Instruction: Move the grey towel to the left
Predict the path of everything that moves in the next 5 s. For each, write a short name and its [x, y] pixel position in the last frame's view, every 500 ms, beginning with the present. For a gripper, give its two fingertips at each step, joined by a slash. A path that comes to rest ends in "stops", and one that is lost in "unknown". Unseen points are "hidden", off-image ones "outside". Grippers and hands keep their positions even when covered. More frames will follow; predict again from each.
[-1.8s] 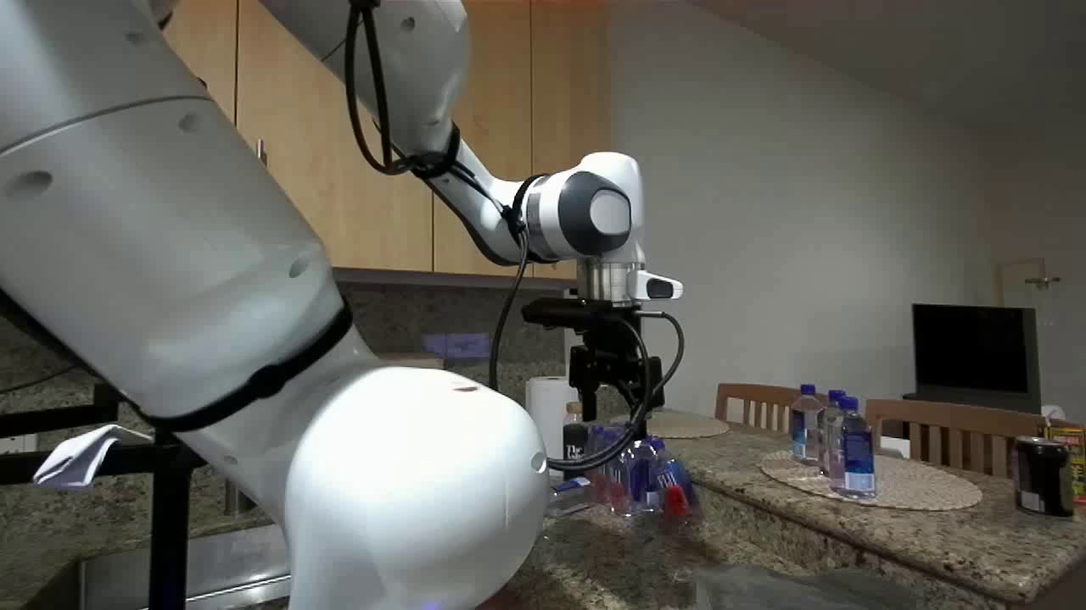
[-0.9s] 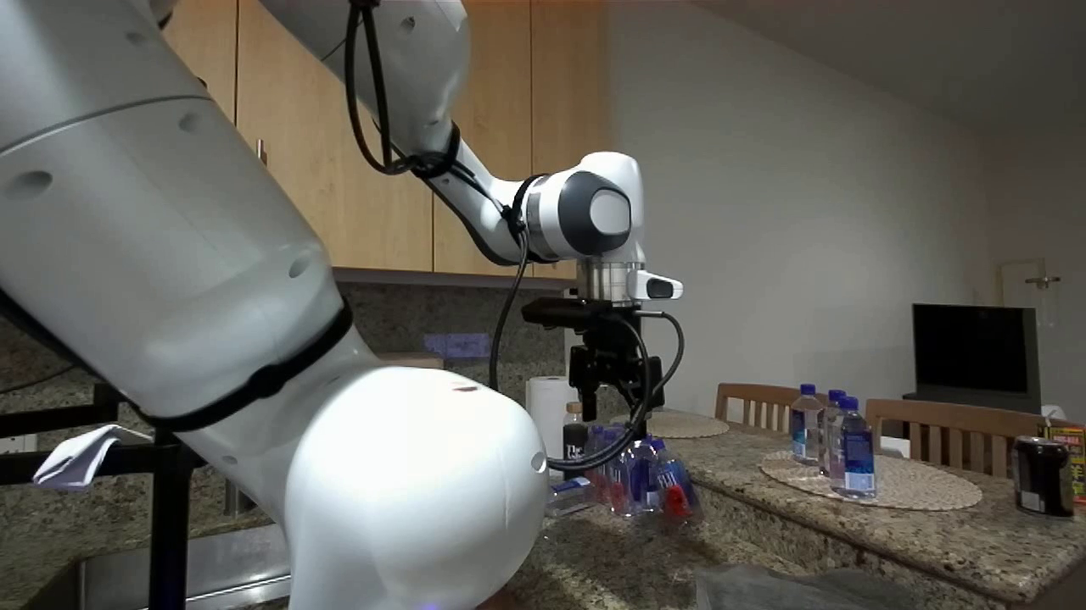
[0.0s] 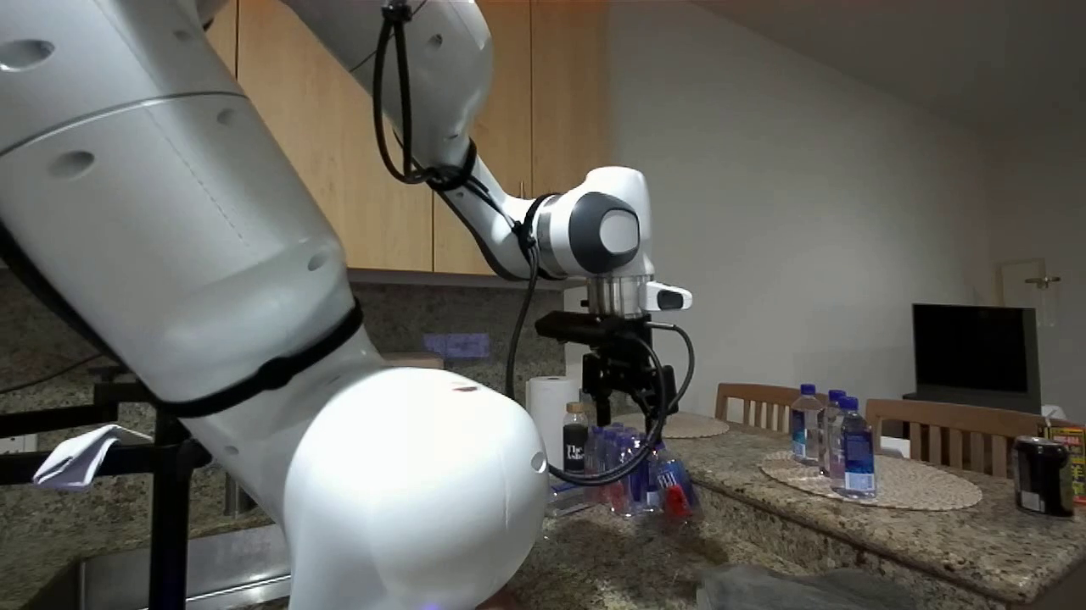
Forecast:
gripper: [652, 445]/[607, 427] [699, 459]/[649, 442] [756, 475]/[701, 460] [820, 490]/[759, 476] [890, 511]/[819, 495] [936, 542]/[854, 520] [957, 596]/[869, 564] outside outside outside outside

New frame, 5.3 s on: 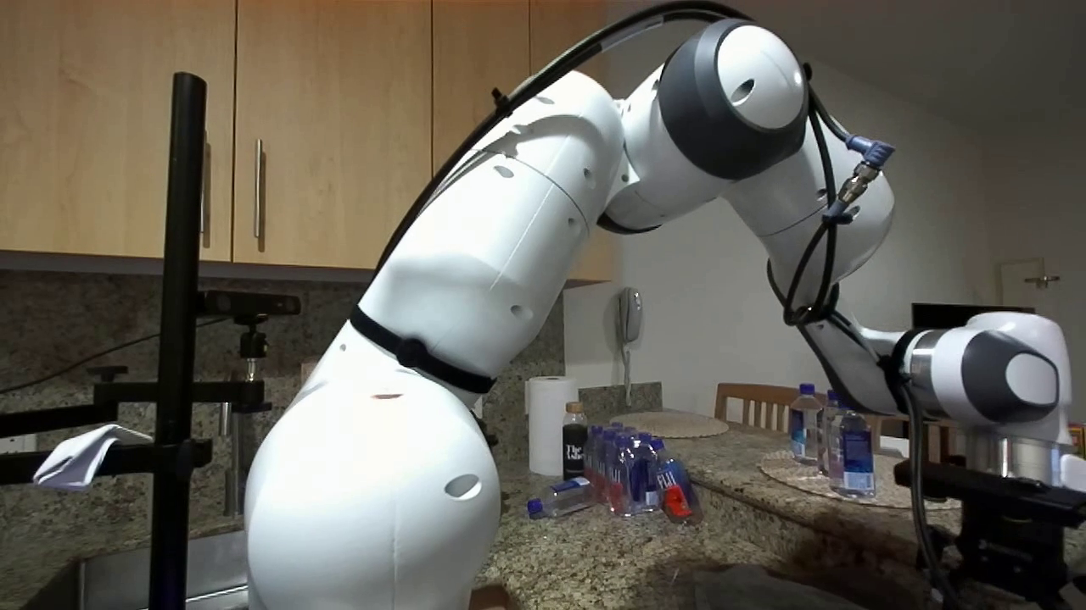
grey towel: [791, 602] [791, 602] [791, 602] [791, 602] [791, 602] [791, 602] [791, 602] [791, 600] [790, 592] [783, 569] [756, 545]
gripper: outside outside outside outside/[803, 599] outside outside outside outside [783, 592]/[776, 586] [750, 529]/[743, 525] [721, 499]/[715, 496]

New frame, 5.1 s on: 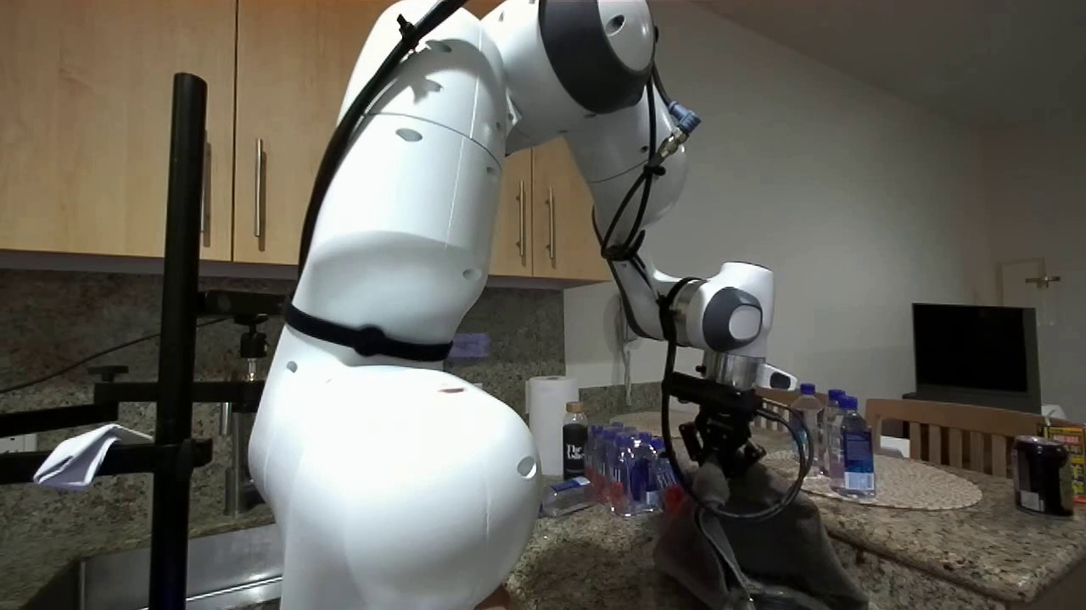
grey towel: [752, 542] [709, 523] [660, 512] [625, 521] [606, 534] [606, 546] [607, 555] [612, 555] [618, 554] stops
gripper: [716, 496]/[709, 493] [675, 473]/[669, 471] [635, 463]/[630, 461] [600, 477]/[595, 475] [583, 478]/[579, 475] [579, 505]/[576, 503] [582, 529]/[579, 527] [600, 529]/[596, 528] [616, 539]/[611, 537] [615, 532]/[597, 524] [611, 496]/[586, 486]

